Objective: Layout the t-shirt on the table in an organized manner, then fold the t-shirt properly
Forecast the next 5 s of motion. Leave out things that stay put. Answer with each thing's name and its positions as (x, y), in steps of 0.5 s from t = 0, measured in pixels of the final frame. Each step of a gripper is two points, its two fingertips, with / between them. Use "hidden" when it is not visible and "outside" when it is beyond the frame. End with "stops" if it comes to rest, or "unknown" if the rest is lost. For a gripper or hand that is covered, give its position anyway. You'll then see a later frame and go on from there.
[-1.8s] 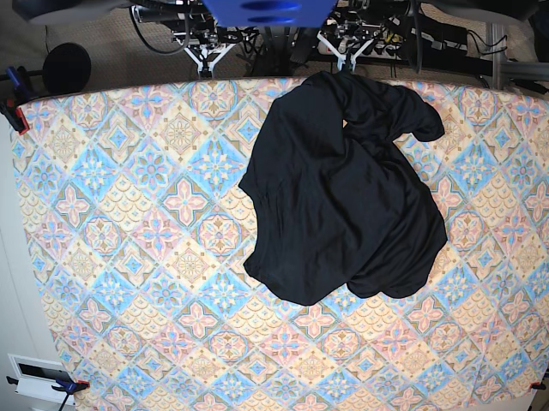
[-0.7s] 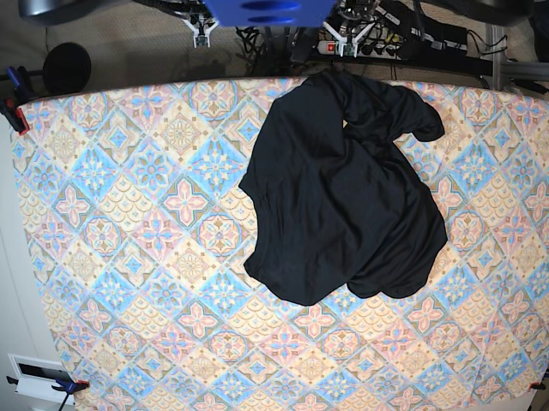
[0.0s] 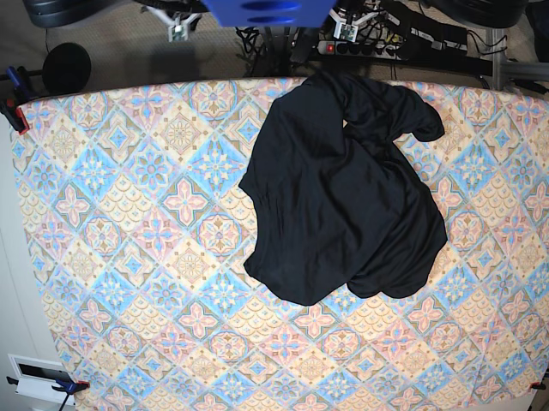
black t-shirt: (341, 193) (341, 193) (341, 193) (341, 193) (341, 193) (341, 193) (341, 193) (341, 193) (341, 193) (335, 192) (320, 191)
robot's left gripper: (322, 29)/(321, 29) (302, 29)/(301, 29) (319, 50)/(318, 50) (370, 91)/(369, 91) (432, 118)/(431, 119) (471, 139)/(466, 140) (474, 142)/(461, 145) stops
robot's right gripper: (188, 31)/(188, 31) (154, 66)/(154, 66) (200, 77)/(199, 77) (227, 109)/(227, 109) (241, 123)/(238, 124) (235, 164)/(226, 161) (242, 147)/(234, 145) (272, 130)/(264, 129) (269, 128)/(269, 128) (235, 157)/(235, 156) (170, 167)/(170, 167)

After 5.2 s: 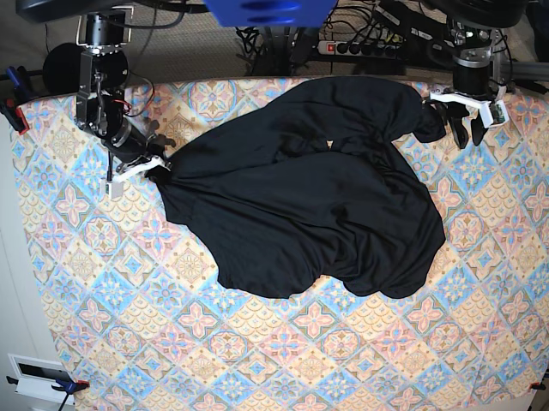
black t-shirt: (314, 190) (300, 189) (291, 188) stops
robot's left gripper: (474, 141)/(461, 143) (475, 141)/(461, 144) (474, 141)/(461, 143) (473, 145)/(460, 149) (466, 166)/(461, 176) (440, 152)/(436, 166) (392, 173)/(386, 183) (378, 177)/(373, 183) (376, 174)/(376, 175) (409, 187)/(409, 187) (443, 198)/(439, 200)
robot's right gripper: (165, 167)/(165, 167) (134, 171)/(133, 171) (120, 173)/(113, 169) (122, 194)/(112, 190) (139, 195)/(127, 193) (166, 192)/(152, 194) (164, 193)/(151, 195) (166, 191)/(153, 193) (187, 187)/(181, 188) (179, 175)/(177, 175) (177, 183)/(176, 184)

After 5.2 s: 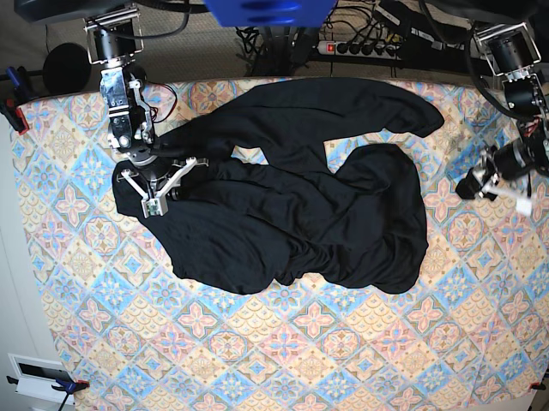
robot's left gripper: (466, 181)/(458, 192) (406, 168)/(398, 177) (372, 157)/(354, 155) (377, 153)/(359, 148) (386, 147)/(385, 147) (437, 122)/(436, 122) (467, 135)/(466, 135) (467, 127)/(452, 120) (494, 167)/(479, 170) (508, 188)/(499, 198) (495, 182)/(491, 195)
robot's right gripper: (177, 183)/(176, 184) (180, 183)/(178, 184) (179, 183)/(177, 184) (180, 183)/(178, 184) (180, 183)/(178, 184) (180, 184)/(178, 184) (180, 184)/(178, 184) (184, 180)/(177, 181) (167, 200)/(158, 200) (194, 241)/(186, 241) (198, 262)/(177, 261)

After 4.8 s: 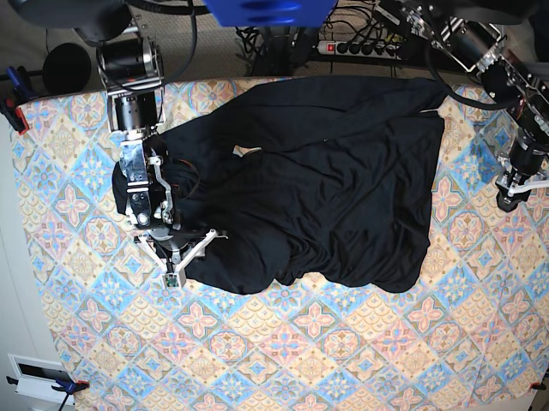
black t-shirt: (295, 182) (295, 182) (295, 182) (295, 182) (295, 182) (295, 182) (299, 182) (310, 192) (316, 197) (312, 180) (310, 176)
robot's left gripper: (508, 195)/(503, 207) (496, 201)/(494, 214) (492, 202)/(489, 215) (485, 209)/(482, 222) (447, 249)/(443, 262) (418, 256)/(405, 276) (410, 261)/(410, 262) (494, 273)/(494, 274) (519, 284)/(518, 285) (501, 242)/(501, 242) (501, 235)/(500, 235)
robot's right gripper: (200, 251)/(188, 251) (201, 268)/(179, 268) (207, 266)/(192, 265) (200, 267)/(199, 267) (200, 267)/(199, 267) (200, 267)/(199, 267) (200, 267)/(199, 267) (195, 280)/(194, 280) (165, 283)/(164, 283) (150, 261)/(149, 261) (149, 241)/(148, 241)

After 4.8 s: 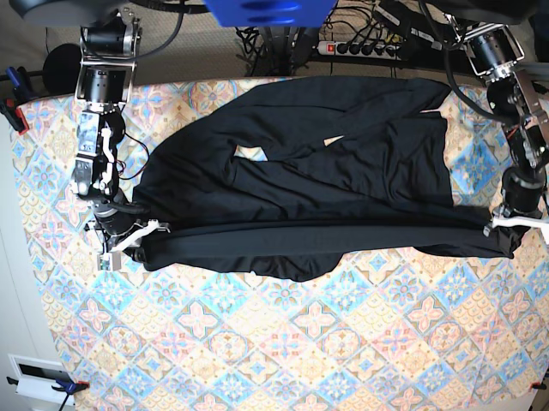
robot's left gripper: (507, 246)/(506, 247) (487, 203)/(486, 203) (482, 175)/(469, 182) (483, 174)/(465, 183) (482, 173)/(465, 182) (477, 167)/(460, 177) (476, 162)/(460, 172) stops
robot's right gripper: (147, 254)/(146, 254) (141, 227)/(140, 227) (141, 226)/(135, 226) (143, 254)/(129, 254) (248, 255)/(234, 262) (300, 255)/(289, 266) (291, 278)/(279, 288) (309, 262)/(300, 274) (313, 246)/(304, 258) (311, 250)/(302, 262) (311, 261)/(302, 274)

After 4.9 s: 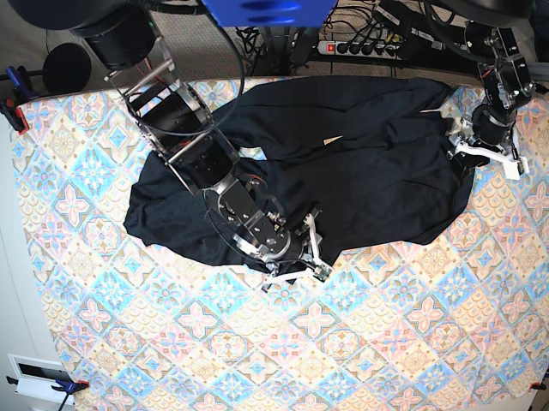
robot's left gripper: (474, 163)/(458, 173) (474, 163)/(458, 173) (471, 162)/(454, 172) (471, 161)/(454, 171) (470, 160)/(454, 170) (470, 160)/(454, 170) (471, 161)/(454, 171) (467, 158)/(451, 168) stops
robot's right gripper: (311, 254)/(302, 266) (317, 266)/(308, 278) (308, 254)/(299, 266) (309, 246)/(309, 246) (299, 293)/(299, 293) (302, 318)/(295, 327) (298, 260)/(292, 282) (304, 259)/(297, 280) (297, 257)/(288, 277) (299, 250)/(299, 251) (302, 258)/(302, 258)

